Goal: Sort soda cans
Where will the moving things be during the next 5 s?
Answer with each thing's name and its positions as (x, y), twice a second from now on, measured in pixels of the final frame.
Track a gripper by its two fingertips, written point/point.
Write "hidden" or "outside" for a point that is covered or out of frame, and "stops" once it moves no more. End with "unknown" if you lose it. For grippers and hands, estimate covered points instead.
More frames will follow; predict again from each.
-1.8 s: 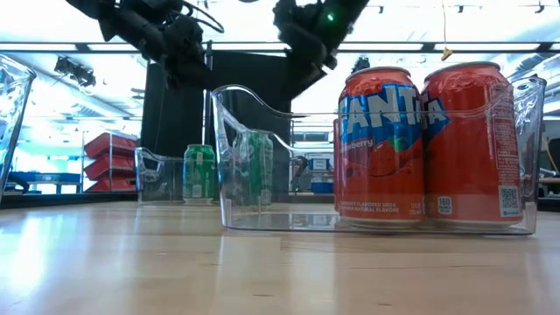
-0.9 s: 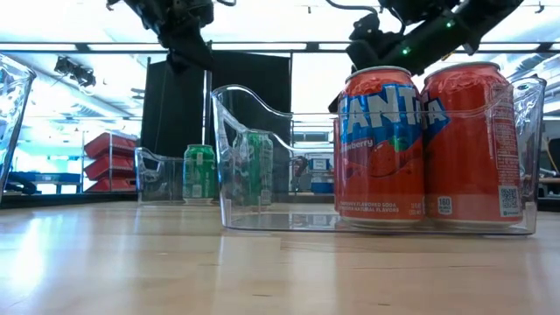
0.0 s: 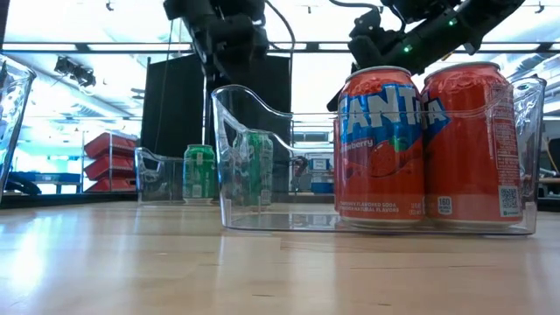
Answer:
green Sprite can: (254, 170) (254, 170) (254, 170) (254, 170) (254, 170) (254, 170) (258, 170) (267, 170) (269, 170) stops
robot's left gripper: (246, 121)/(254, 101) (254, 137)/(263, 123) (258, 125)/(269, 111) (247, 135)/(258, 122) (248, 147)/(261, 134) (249, 149)/(262, 137) (238, 153)/(248, 143) (243, 148)/(247, 143) (265, 124)/(268, 119) (271, 120)/(273, 114) (272, 122)/(282, 105)
robot's right gripper: (328, 108)/(328, 108) (328, 109)/(328, 109) (327, 106)/(327, 106) (326, 106)/(326, 106) (326, 106)/(326, 106) (326, 106)/(326, 106) (326, 106)/(326, 106) (326, 106)/(326, 106) (311, 129)/(311, 129) (308, 137)/(308, 137) (306, 133)/(306, 133)

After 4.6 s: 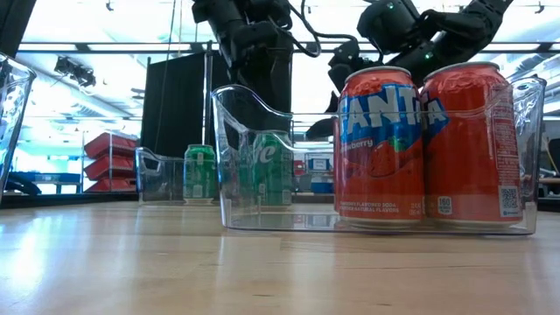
green Sprite can: (272, 170) (272, 170) (272, 170) (272, 170) (269, 155) (264, 136) (260, 117) (221, 120) (191, 134) (190, 156) (191, 169)
robot's left gripper: (272, 119)/(275, 112) (272, 126)/(282, 110) (271, 129)/(282, 119) (265, 140)/(277, 131) (268, 146)/(279, 138) (271, 155)/(281, 148) (262, 111)/(272, 99) (213, 93)/(224, 88) (187, 124)/(201, 122) (186, 147)/(200, 145) (187, 154)/(202, 151)

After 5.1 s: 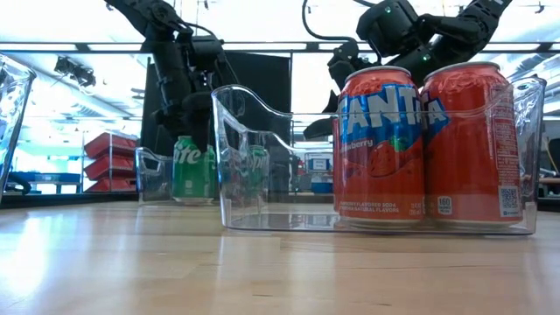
robot's left gripper: (187, 154)/(203, 151) (191, 149)/(207, 146) (207, 119)/(221, 114) (224, 96)/(235, 88) (225, 99)/(235, 91) (225, 99)/(235, 91) (226, 98)/(236, 90) (226, 98)/(236, 90) (226, 98)/(236, 90) (221, 102)/(232, 94) (231, 105)/(236, 100)
robot's right gripper: (305, 134)/(305, 135) (304, 134)/(305, 135) (322, 101)/(327, 105) (385, 117)/(407, 117) (386, 146)/(413, 148) (385, 145)/(411, 148) (392, 150)/(419, 151) (394, 151)/(420, 151) (399, 154)/(427, 152) (401, 164)/(423, 162) (407, 124)/(425, 124)

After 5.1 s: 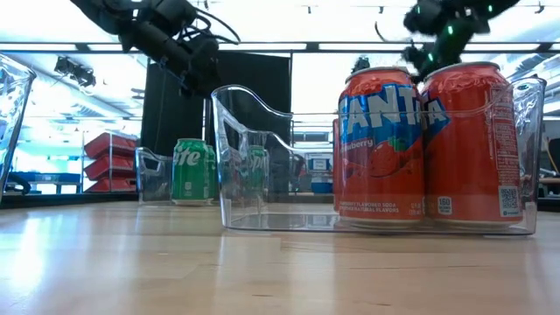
green Sprite can: hidden (343, 91) (264, 93) (252, 140) (249, 166) stops
robot's left gripper: (231, 102)/(235, 97) (221, 79)/(221, 78) (206, 64)/(206, 64) (204, 68)/(204, 68) (204, 68)/(204, 68) (204, 69)/(204, 69) (204, 72)/(204, 72) (203, 76)/(203, 76) (172, 119)/(172, 119) (191, 97)/(192, 97) (191, 97)/(191, 97)
robot's right gripper: (400, 111)/(418, 112) (332, 62)/(346, 69) (255, 58)/(269, 67) (238, 106)/(253, 111) (230, 143)/(246, 145) (226, 142)/(247, 145) (213, 121)/(237, 124) (243, 91)/(247, 91) (287, 106)/(287, 106) (372, 110)/(375, 110) (375, 134)/(401, 135)

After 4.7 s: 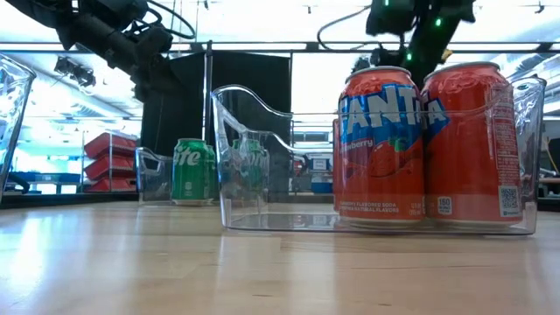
pink and white Spindrift can: hidden hidden hidden (328, 107) (281, 126) (222, 149) (187, 164) stops
robot's left gripper: (192, 96)/(192, 96) (191, 98)/(191, 98) (191, 98)/(191, 98) (193, 92)/(193, 92) (196, 71)/(196, 71) (193, 65)/(193, 65) (193, 65)/(193, 65) (192, 68)/(192, 68) stops
robot's right gripper: (381, 127)/(392, 127) (371, 136)/(403, 138) (377, 159)/(404, 162) (332, 105)/(350, 113) (238, 56)/(255, 71) (175, 109)/(196, 119) (176, 140)/(196, 146) (170, 140)/(200, 148) (208, 86)/(232, 92) (330, 97)/(349, 94) (364, 135)/(390, 129)

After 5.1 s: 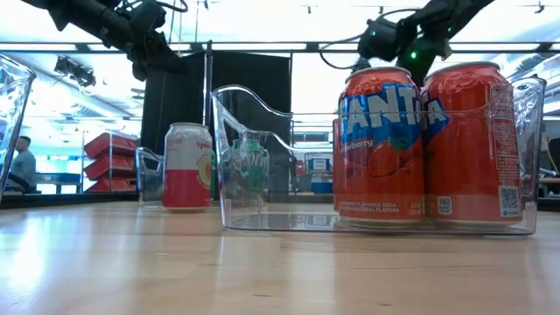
pink and white Spindrift can: (187, 167) (187, 167) (187, 167) (187, 167) (172, 167) (148, 166) (129, 165) stops
pink and white Spindrift can: hidden hidden (322, 136) (253, 137) (220, 168) (201, 166) (184, 165) stops
clear plastic bin: (378, 164) (378, 164) (378, 164) (378, 164) (378, 164) (370, 162) (363, 161) stops
robot's left gripper: (190, 71)/(190, 71) (190, 72)/(190, 72) (190, 72)/(190, 72) (190, 72)/(190, 72) (187, 78)/(187, 78) (183, 82)/(183, 82) (183, 82)/(183, 82) (183, 82)/(183, 82) (184, 76)/(184, 76) (161, 71)/(161, 71) (140, 64)/(139, 59)
robot's right gripper: (367, 140)/(394, 133) (366, 173)/(388, 167) (310, 127)/(325, 130) (244, 121)/(256, 126) (210, 159)/(223, 161) (176, 155)/(189, 159) (175, 154)/(193, 160) (178, 143)/(194, 150) (220, 87)/(227, 94) (275, 102)/(275, 103) (297, 107)/(297, 107)

